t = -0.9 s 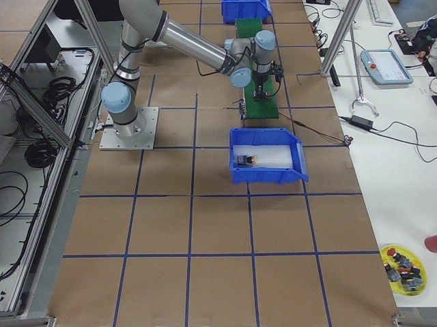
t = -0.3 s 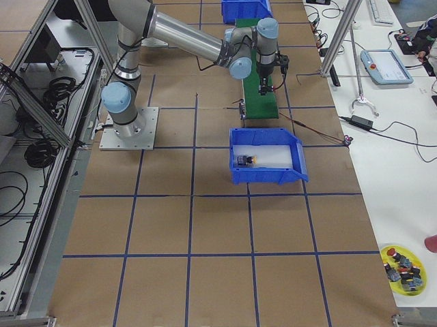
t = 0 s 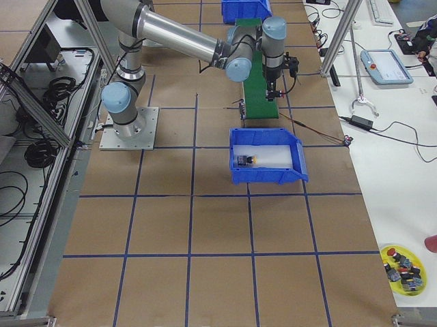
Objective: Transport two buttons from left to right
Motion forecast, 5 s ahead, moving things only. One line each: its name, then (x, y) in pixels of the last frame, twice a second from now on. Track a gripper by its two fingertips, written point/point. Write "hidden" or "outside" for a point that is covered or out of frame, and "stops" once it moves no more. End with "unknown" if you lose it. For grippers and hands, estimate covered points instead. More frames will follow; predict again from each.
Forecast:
red-capped push button: (274, 95) (277, 121) (280, 148) (279, 153) (277, 156) (275, 159) stops
robot's right gripper: (270, 94)/(270, 100) (275, 126)/(276, 133) (275, 148)/(276, 155) (270, 154)/(271, 162) (268, 156)/(269, 164) (269, 157)/(271, 165) (272, 151)/(275, 167) (276, 141)/(279, 157) (272, 110)/(272, 127) (254, 57)/(252, 71) (236, 35)/(234, 49)

